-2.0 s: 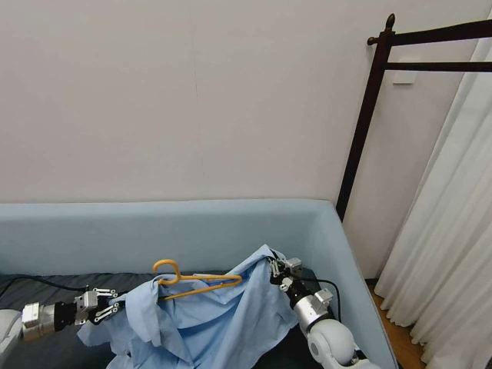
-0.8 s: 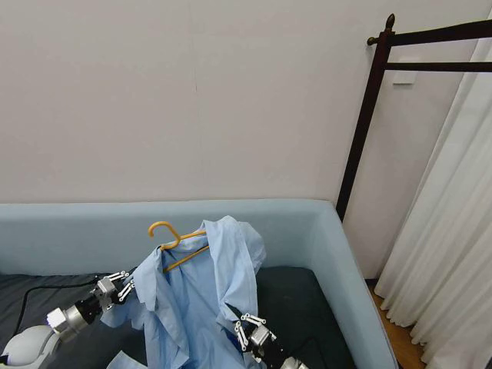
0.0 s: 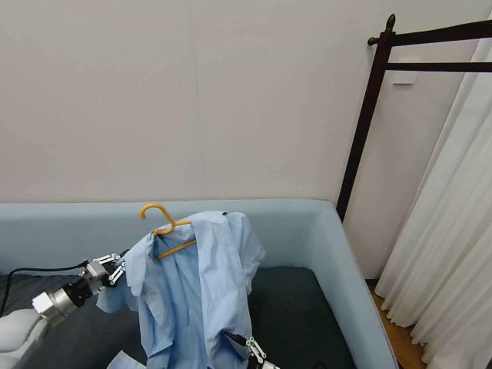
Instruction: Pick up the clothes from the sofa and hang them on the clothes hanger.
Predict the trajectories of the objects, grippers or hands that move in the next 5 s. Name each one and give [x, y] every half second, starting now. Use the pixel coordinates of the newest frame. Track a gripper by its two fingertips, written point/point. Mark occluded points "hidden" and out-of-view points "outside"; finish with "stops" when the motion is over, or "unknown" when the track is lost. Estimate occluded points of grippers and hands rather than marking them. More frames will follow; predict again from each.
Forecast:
light blue shirt: [188, 298] [188, 299] [195, 306] [198, 308] [199, 309] [206, 305] [208, 297] [201, 285] [180, 236] [180, 228] [188, 252]
orange plastic hanger: [174, 238] [173, 237] [182, 249] [186, 252] [188, 253] [196, 251] [199, 239] [189, 224] [162, 171] [163, 175] [175, 206]
robot's left gripper: [138, 248]/[139, 250] [135, 247]/[136, 248] [148, 262]/[149, 263] [150, 262]/[151, 264] [152, 263]/[153, 264] [163, 263]/[163, 264] [172, 256]/[173, 257] [157, 239]/[158, 240] [124, 183]/[124, 185] [128, 182]/[129, 184] [137, 217]/[137, 218]
robot's right gripper: [228, 334]/[213, 365] [263, 269]/[240, 286] [252, 252]/[228, 267] [238, 250]/[224, 259] [234, 249]/[234, 250] [233, 225]/[233, 226] [223, 242]/[223, 242] [229, 269]/[224, 281] [269, 230]/[251, 254] [283, 225]/[260, 251] [296, 226]/[280, 254]

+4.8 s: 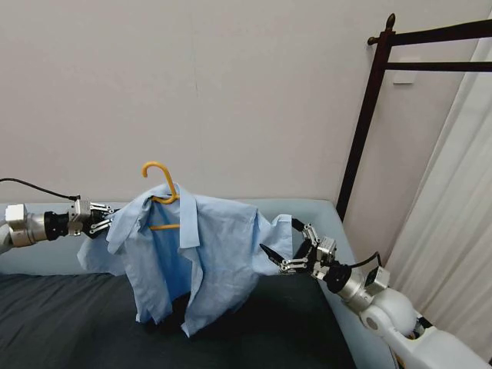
light blue shirt: [188, 249] [188, 255] [201, 274] [219, 286] [233, 290] [240, 284] [254, 265] [271, 259] [276, 262] stops
orange plastic hanger: [177, 207] [173, 206] [191, 229] [218, 241] [236, 245] [245, 236] [259, 214] [268, 201] stops
robot's left gripper: [135, 212]/[135, 213] [132, 212]/[133, 213] [158, 231]/[158, 232] [183, 239]/[183, 240] [203, 235]/[203, 236] [204, 225]/[204, 232] [160, 188]/[170, 208] [185, 200]/[204, 219] [216, 213]/[228, 226] [216, 217]/[219, 220] [218, 218]/[219, 219]
robot's right gripper: [284, 217]/[265, 242] [319, 235]/[306, 265] [280, 226]/[268, 253] [264, 246]/[256, 271] [281, 253]/[278, 260] [286, 251]/[285, 253] [306, 226]/[305, 228] [320, 210]/[319, 212] [318, 217]/[317, 219] stops

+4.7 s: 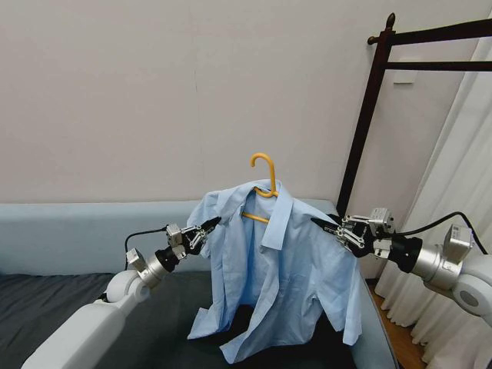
light blue shirt: [275, 264] [275, 264] [274, 264] [279, 264] [279, 258] [289, 236] [302, 215] [306, 222] [310, 226] [309, 221] [311, 220]
orange plastic hanger: [269, 204] [268, 204] [268, 204] [276, 204] [280, 199] [290, 169] [301, 139] [303, 146] [305, 151] [306, 146] [309, 143]
robot's left gripper: [218, 219]/[218, 219] [217, 216]/[221, 221] [222, 213]/[229, 221] [218, 209]/[218, 209] [243, 189]/[243, 189] [248, 213]/[252, 218] [227, 198]/[246, 217] [276, 194]/[291, 219] [294, 191]/[300, 200] [291, 182]/[291, 183] [282, 161]/[282, 161]
robot's right gripper: [318, 216]/[317, 218] [317, 216]/[316, 219] [318, 216]/[317, 218] [322, 218]/[321, 220] [326, 210]/[324, 212] [331, 197]/[329, 198] [351, 149]/[349, 150] [348, 165]/[345, 167] [352, 159]/[350, 160] [354, 155]/[352, 156] [351, 153]/[349, 154]

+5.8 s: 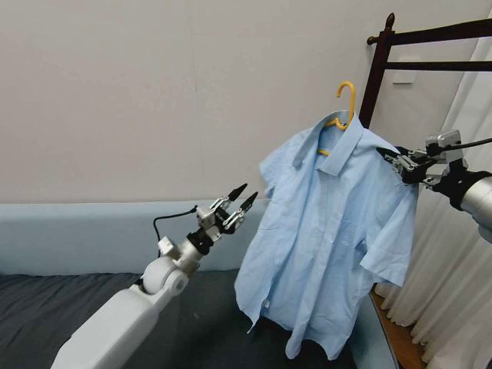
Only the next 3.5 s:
light blue shirt: [329, 229] [367, 216] [405, 203] [404, 182] [407, 185] [403, 194] [395, 200] [394, 200]
orange plastic hanger: [344, 141] [387, 129] [431, 117] [436, 100] [439, 105] [432, 112] [428, 113] [428, 114]
robot's left gripper: [238, 192]/[249, 201] [197, 225]/[220, 243] [201, 227]/[224, 245] [197, 230]/[220, 247] [199, 231]/[222, 248] [168, 238]/[195, 242] [160, 275]/[192, 273] [155, 303]/[190, 300]
robot's right gripper: [390, 147]/[387, 147] [473, 105]/[469, 106] [477, 125]/[473, 125] [451, 112]/[447, 112] [451, 121]/[447, 121] [445, 130]/[421, 133] [388, 256]/[351, 258] [378, 289]/[339, 288]

